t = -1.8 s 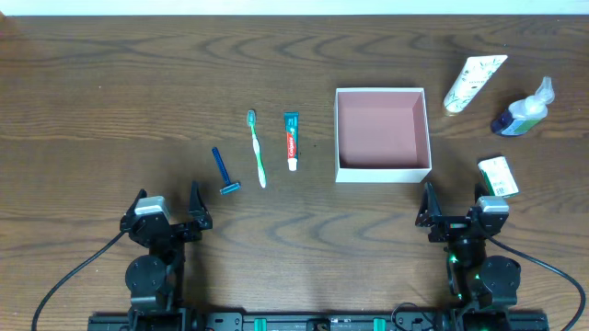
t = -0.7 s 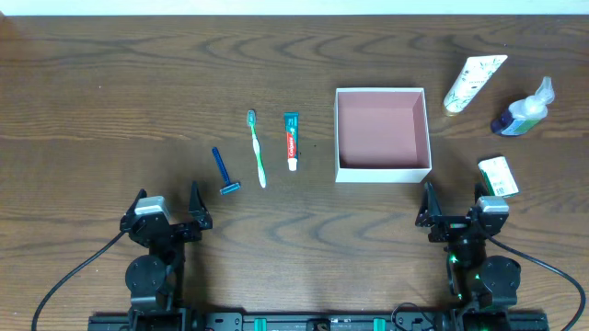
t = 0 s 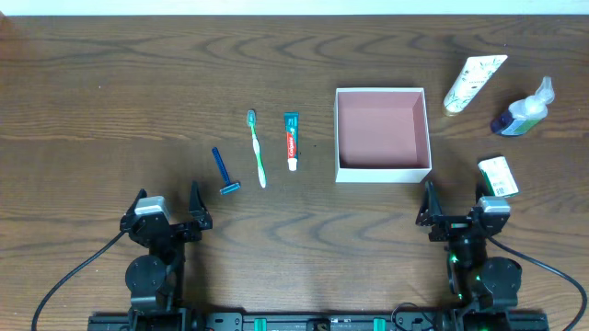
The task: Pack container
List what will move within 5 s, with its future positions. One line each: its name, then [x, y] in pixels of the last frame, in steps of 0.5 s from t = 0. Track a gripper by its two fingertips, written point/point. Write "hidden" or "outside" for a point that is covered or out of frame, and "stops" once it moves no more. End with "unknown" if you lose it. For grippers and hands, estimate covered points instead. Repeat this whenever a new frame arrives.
robot's right gripper: [429, 182]/[477, 183] [440, 174]/[498, 163] [405, 104]/[452, 85] [440, 30]/[486, 48] outside/[505, 41] [486, 19]/[491, 70] [485, 30]/[486, 79] [478, 39]/[479, 86] [481, 49]/[481, 81] [481, 59]/[481, 76] [482, 67]/[482, 73]

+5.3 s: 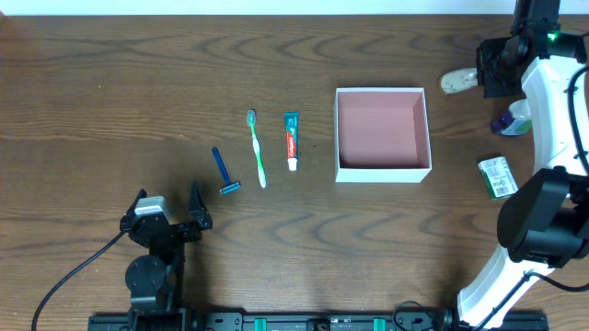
white lotion tube: [470, 77] [468, 75] [456, 48] [420, 36] [370, 71] [378, 82] [373, 91] [366, 98] [359, 101] [353, 99] [351, 98]
robot's right gripper: [482, 73]/[482, 75] [480, 69]/[480, 70] [469, 40]/[469, 40] [452, 4]/[452, 4] [388, 62]/[388, 62] [399, 71]/[399, 71] [383, 78]/[383, 78] [377, 81]/[377, 81] [366, 83]/[368, 84] [361, 78]/[372, 81] [350, 59]/[375, 66]

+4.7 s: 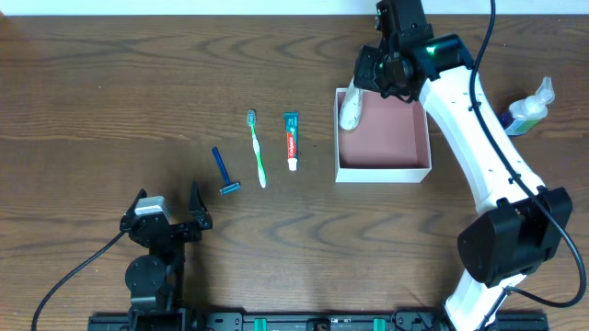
clear pump bottle with blue liquid: [525, 111] [525, 111] [525, 111] [525, 111] [525, 111] [525, 111] [525, 111] [524, 111] [523, 111] [517, 103] [494, 81]
robot's right gripper: [356, 72]/[374, 77] [353, 38]/[399, 51] [510, 46]/[539, 92] [542, 57]/outside [545, 74]/outside [523, 94]/[575, 97] [517, 94]/[560, 96] [522, 94]/[553, 95] [529, 94]/[546, 95] [530, 95]/[544, 97] [511, 58]/[524, 59]

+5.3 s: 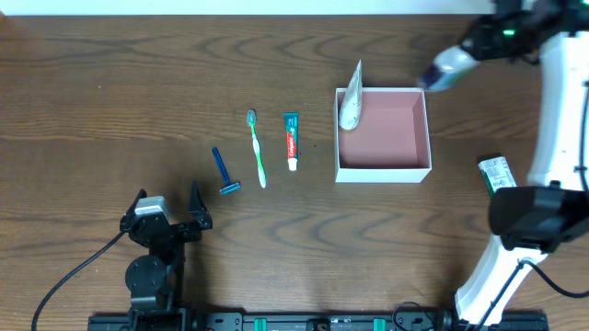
clear pump bottle with blue liquid: [453, 64] [410, 70] [399, 82] [396, 91] [391, 97] [386, 98] stops
robot's right gripper: [454, 43]/[467, 42] [396, 49]/[410, 44] [400, 59]/[414, 57] [392, 71]/[405, 71] [386, 80]/[401, 81] [377, 79]/[397, 80] [375, 77]/[403, 78] [453, 66]/[507, 73] [509, 126]/[564, 132] [488, 147]/[533, 143] [481, 175]/[522, 166]

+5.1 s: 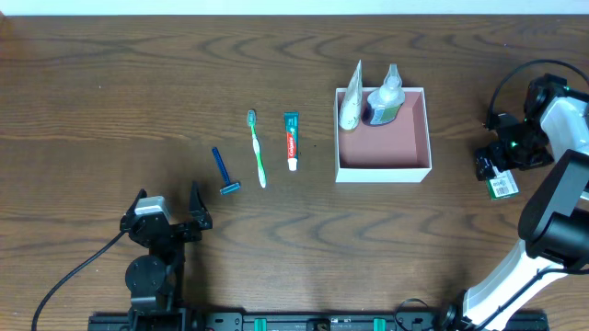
green and white soap box: [498, 177] [497, 177] [496, 177] [498, 160] [449, 113] [430, 112] [420, 121] [410, 130] [401, 139] [391, 148] [386, 153]
robot's right gripper: [479, 178]/[520, 169] [473, 187]/[513, 178] [484, 183]/[506, 178] [488, 166]/[510, 162] [433, 110]/[454, 104] [407, 107]/[428, 103] [401, 125]/[423, 123] [399, 124]/[425, 122] [397, 119]/[428, 117] [491, 79]/[542, 93] [485, 113]/[530, 131]

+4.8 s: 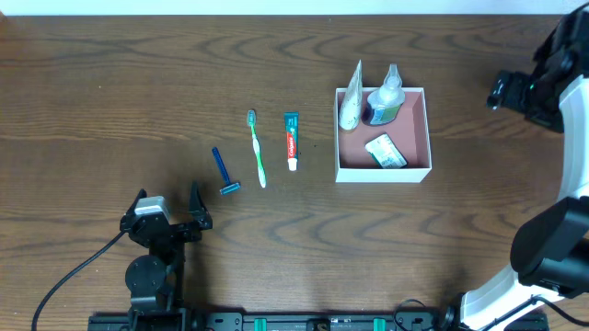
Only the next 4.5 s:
robot's left gripper: [146, 191]/[193, 184] [146, 191]/[193, 184] [146, 191]/[193, 183] [157, 177]/[206, 179] [178, 137]/[224, 143] [223, 108]/[268, 115] [251, 129]/[293, 134] [261, 138]/[302, 144] [256, 148]/[297, 147] [267, 134]/[309, 134]
robot's right gripper: [490, 105]/[537, 123] [493, 125]/[534, 149] stops

